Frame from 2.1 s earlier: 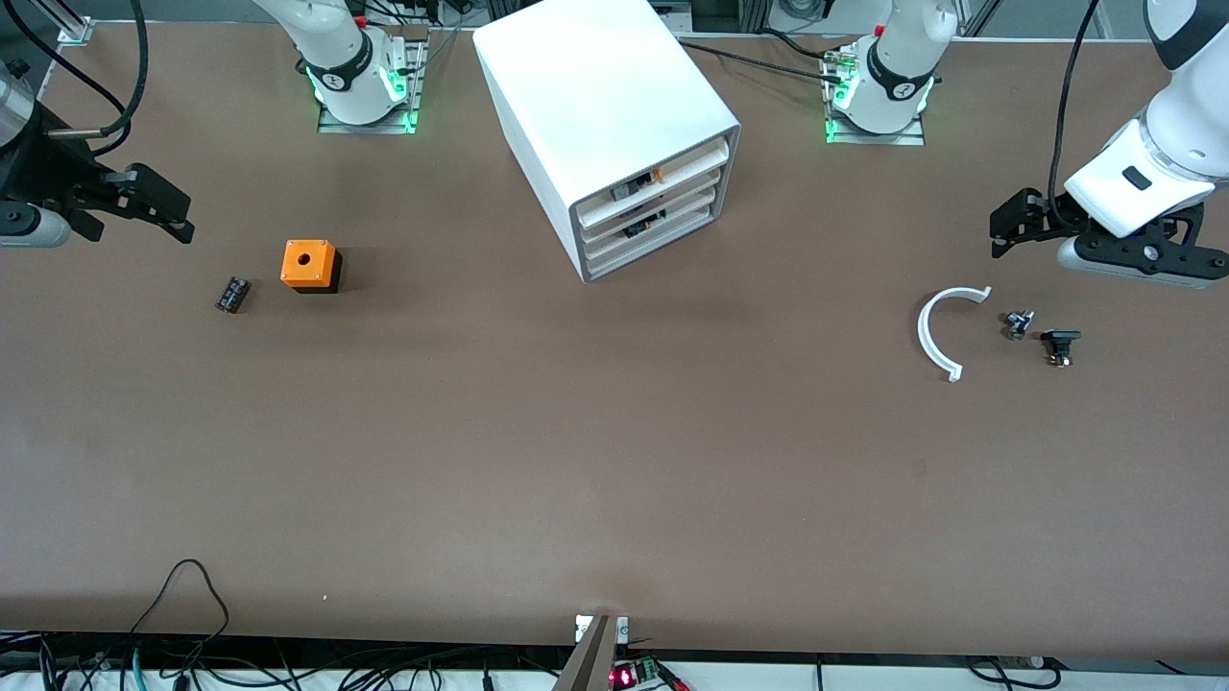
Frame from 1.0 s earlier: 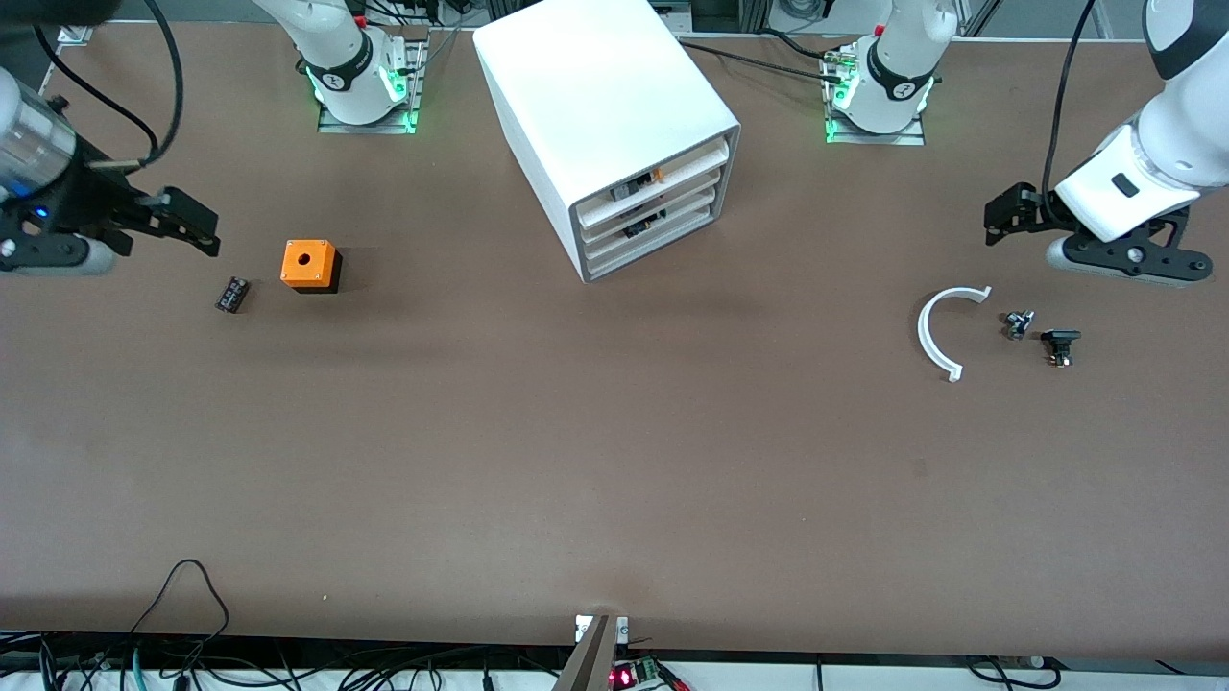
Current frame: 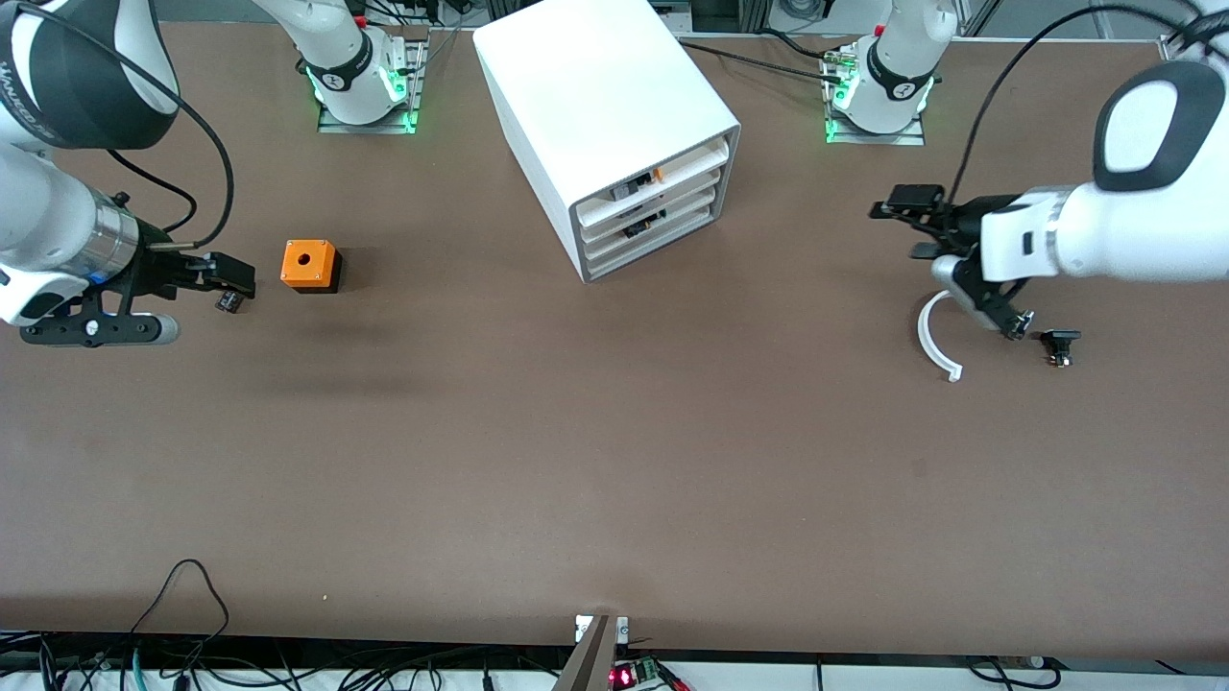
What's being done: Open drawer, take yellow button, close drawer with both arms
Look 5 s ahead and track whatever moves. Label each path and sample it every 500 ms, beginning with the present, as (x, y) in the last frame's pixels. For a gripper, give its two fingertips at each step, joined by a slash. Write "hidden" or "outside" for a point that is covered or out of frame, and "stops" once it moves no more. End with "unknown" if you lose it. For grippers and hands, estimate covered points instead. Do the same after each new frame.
white top drawer: (620, 127) (620, 127) (620, 127) (620, 127) (620, 127) (620, 127) (625, 135) (646, 173) (659, 201) (670, 215) (670, 215)
yellow push button: (638, 184) (638, 184) (638, 184) (638, 184) (638, 184) (638, 184) (642, 191) (659, 229) (673, 254) (683, 266) (686, 267)
robot's left gripper: (866, 211)/(901, 249) (796, 207)/(802, 244) (736, 188)/(738, 218) (712, 180)/(711, 209) (708, 171)/(706, 198) (689, 154)/(687, 169) (690, 166)/(689, 169) (715, 210)/(714, 213) (728, 235)/(727, 238) (741, 256)/(741, 267) (797, 254)/(809, 280)
robot's right gripper: (178, 292)/(249, 292) (225, 289)/(293, 300) (303, 284)/(364, 308) (362, 289)/(416, 324) (404, 311)/(449, 357) (420, 332)/(457, 383) (420, 338)/(455, 390) (441, 329)/(475, 382) (528, 281)/(564, 332) (605, 236)/(639, 287) (641, 249)/(670, 298)

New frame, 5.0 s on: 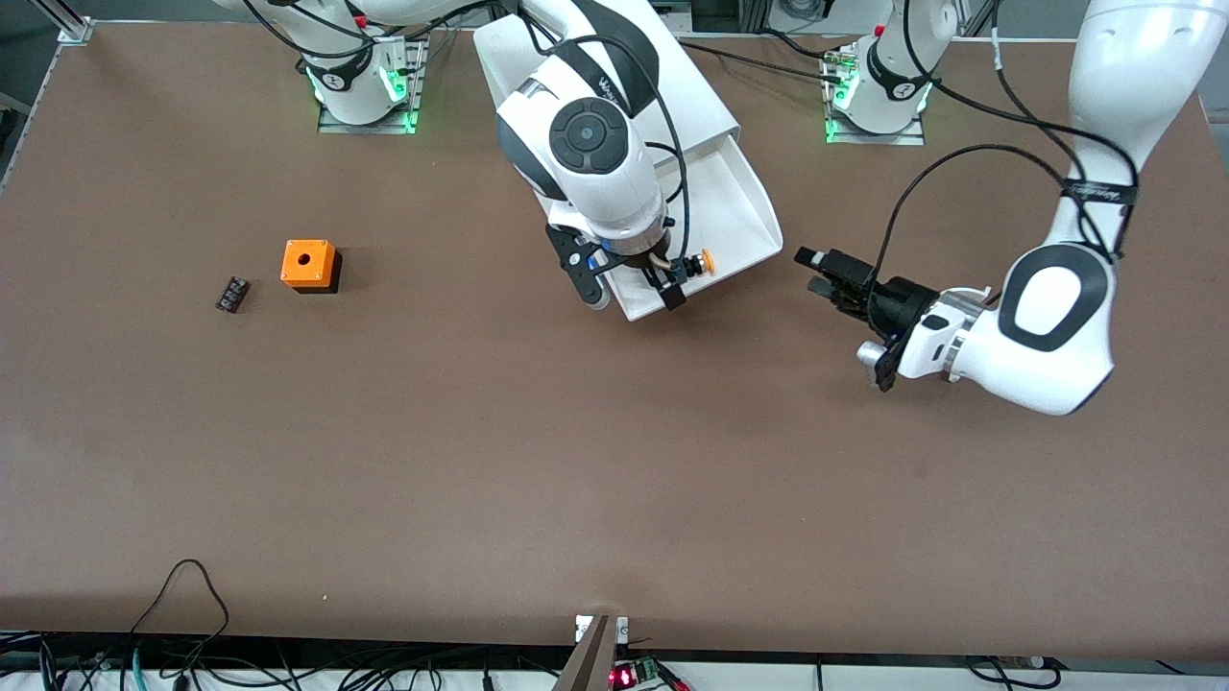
yellow push button: (686, 267) (686, 267) (689, 264) (693, 259) (605, 299) (452, 350) (341, 383) (318, 404) (332, 412) stops
robot's left gripper: (797, 254)/(808, 280) (855, 236)/(896, 262) (908, 261)/(976, 289) (941, 297)/(1014, 321) (938, 299)/(1012, 320) (937, 300)/(1011, 319) (937, 300)/(1012, 318) (929, 305)/(1003, 317) (846, 361)/(908, 356) (732, 331)/(788, 315) (678, 289)/(731, 270)
robot's right gripper: (641, 249)/(669, 298) (650, 251)/(676, 298) (665, 267)/(676, 288) (672, 266)/(682, 283) (613, 299)/(629, 314) (423, 373)/(443, 382) (320, 404)/(341, 407) (304, 424)/(323, 425) (318, 426)/(336, 427) (311, 425)/(341, 426) (255, 416)/(310, 419)

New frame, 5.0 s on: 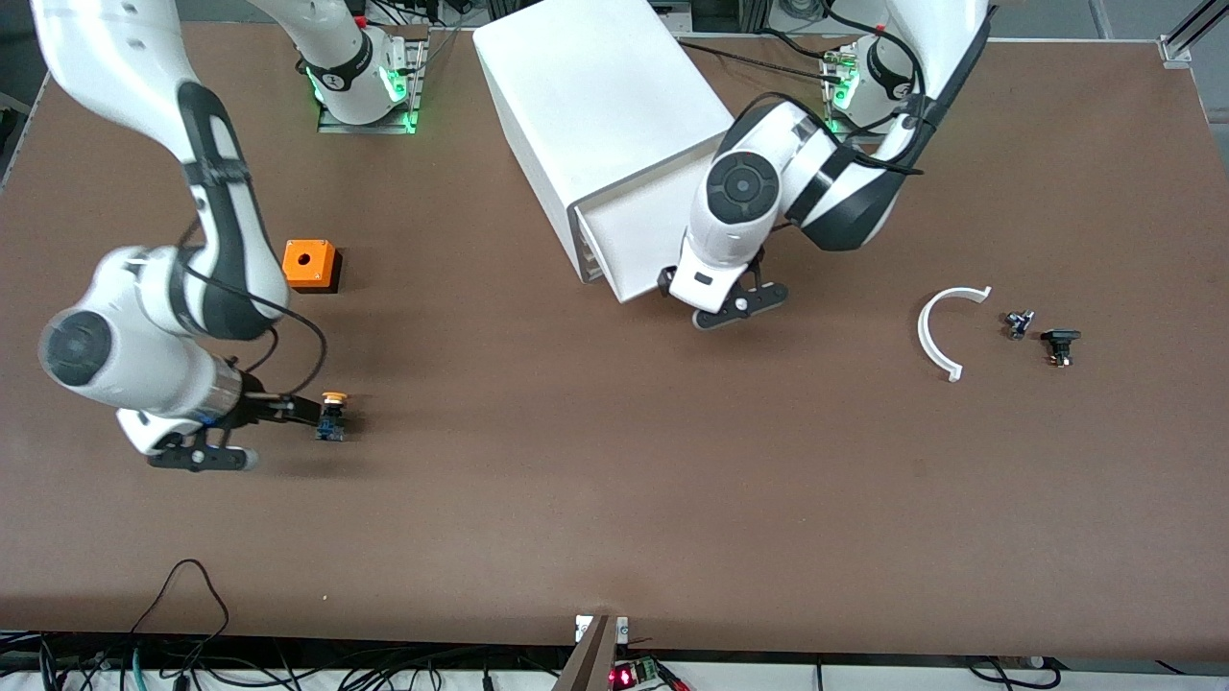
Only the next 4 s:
white top drawer: (659, 196) (632, 150) (621, 128) stops
robot's left gripper: (679, 289)/(731, 270) (648, 245)/(700, 229) (635, 215)/(687, 200) (632, 210)/(683, 195) (634, 213)/(686, 199) (729, 280)/(792, 272) (877, 312)/(950, 319) (1008, 265)/(1086, 270) (977, 252)/(1054, 261)
robot's right gripper: (256, 416)/(311, 419) (179, 360)/(243, 362) (116, 267)/(189, 268) (114, 206)/(189, 207) (116, 208)/(192, 208) (112, 211)/(188, 211) (107, 215)/(184, 215) (101, 218)/(179, 218) (96, 217)/(175, 218)

